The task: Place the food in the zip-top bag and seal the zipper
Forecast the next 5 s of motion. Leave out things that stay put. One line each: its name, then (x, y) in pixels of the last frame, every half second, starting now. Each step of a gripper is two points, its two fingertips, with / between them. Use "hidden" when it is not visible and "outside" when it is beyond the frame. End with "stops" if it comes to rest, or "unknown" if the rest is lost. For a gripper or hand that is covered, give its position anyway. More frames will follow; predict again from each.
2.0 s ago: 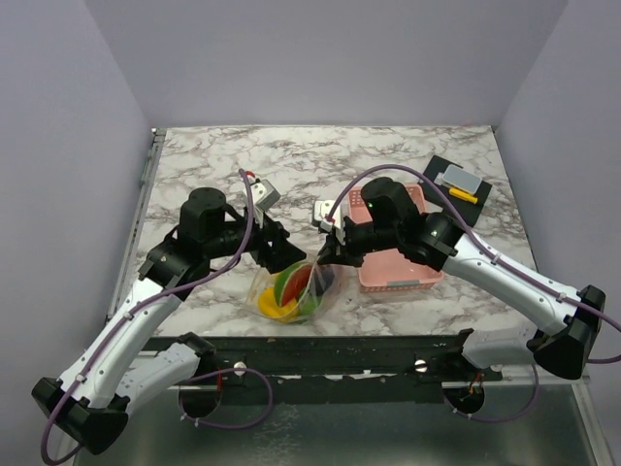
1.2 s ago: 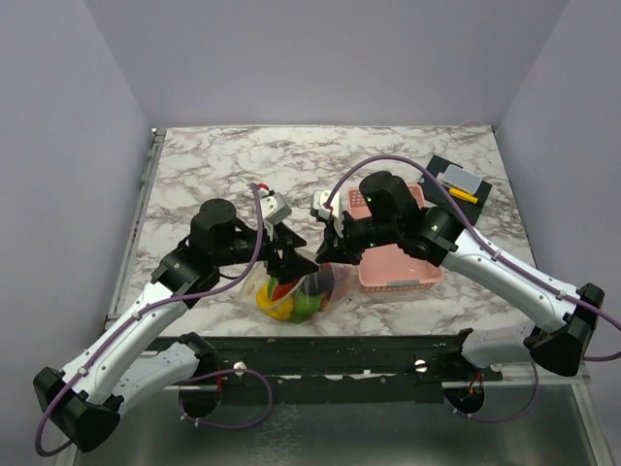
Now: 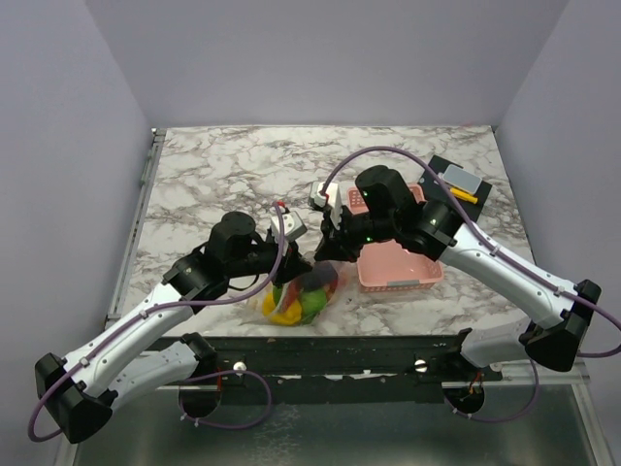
clear zip-top bag of toy food: (300, 290) (298, 294) (301, 302) (301, 302) (302, 302) (305, 303) (310, 305) stops
robot's left gripper: (312, 265)/(313, 267) (310, 273)/(310, 273) (313, 278)/(313, 278) (313, 279)/(313, 279) (313, 279)/(313, 279) (313, 277)/(313, 277) (313, 271)/(316, 282) (316, 263)/(319, 278) (321, 262)/(323, 274) (324, 270)/(324, 271) (323, 270)/(324, 274)
robot's right gripper: (316, 253)/(316, 253) (315, 253)/(318, 242) (327, 272)/(328, 252) (324, 275)/(324, 258) (319, 273)/(319, 262) (317, 270)/(316, 267) (316, 272)/(316, 272) (317, 274)/(317, 274) stops

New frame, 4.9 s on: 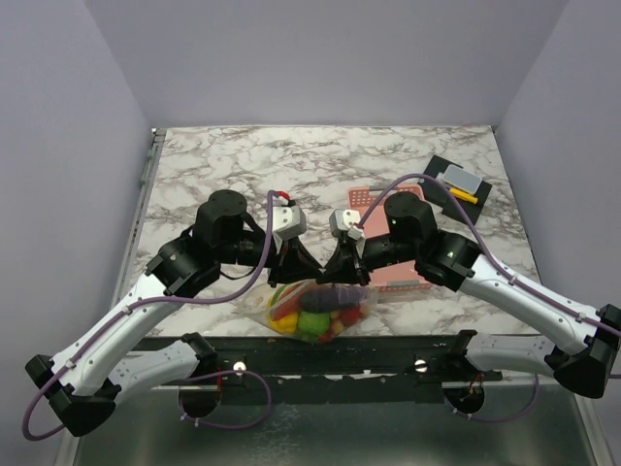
clear zip-top bag of toy food: (313, 309) (313, 309) (314, 307) (321, 296) (324, 283) (332, 261) (343, 250) (348, 245) (344, 245) (337, 256) (334, 274)
robot's left gripper: (323, 270)/(324, 274) (324, 271)/(324, 274) (323, 271)/(323, 271) (318, 269)/(318, 269) (305, 264)/(306, 264) (298, 264)/(298, 264) (288, 267)/(288, 267) (285, 267)/(285, 268) (274, 251)/(285, 264) (276, 217)/(296, 238) (304, 223)/(317, 254)
robot's right gripper: (316, 278)/(316, 278) (316, 278)/(316, 278) (318, 273)/(318, 273) (327, 258)/(327, 258) (336, 239)/(336, 239) (350, 213)/(350, 213) (372, 193)/(372, 193) (380, 192)/(380, 192) (371, 197)/(371, 197) (355, 216)/(355, 216) (341, 238)/(341, 238)

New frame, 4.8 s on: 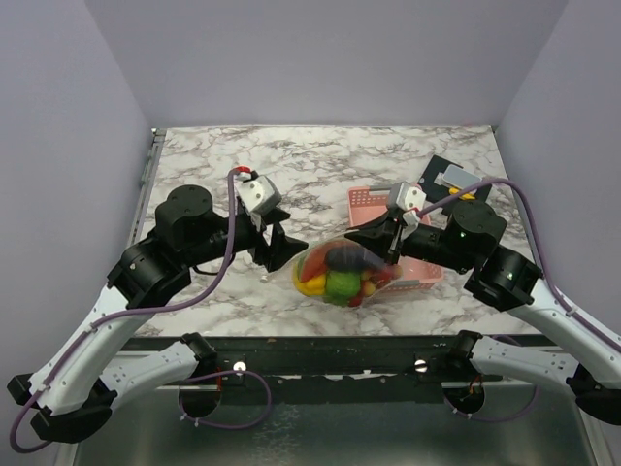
clear zip-top bag of toy food: (340, 271) (326, 279) (318, 283) (313, 275) (293, 256) (268, 233) (284, 233) (295, 233) (298, 235) stops
robot's left gripper: (292, 217)/(308, 243) (314, 234)/(323, 266) (320, 255)/(322, 261) (319, 251)/(319, 251) (298, 229)/(298, 229) (268, 191)/(268, 191) (294, 204)/(294, 204) (330, 223)/(340, 228) (334, 228)/(364, 242) (327, 223)/(357, 237) (288, 211)/(321, 222)
robot's right gripper: (345, 230)/(345, 230) (332, 242)/(332, 242) (322, 244)/(322, 244) (320, 239)/(321, 236) (345, 219)/(355, 202) (356, 218)/(369, 202) (372, 224)/(387, 208) (372, 235)/(392, 218) (371, 242)/(397, 228) (374, 239)/(404, 230) (365, 238)/(400, 231)

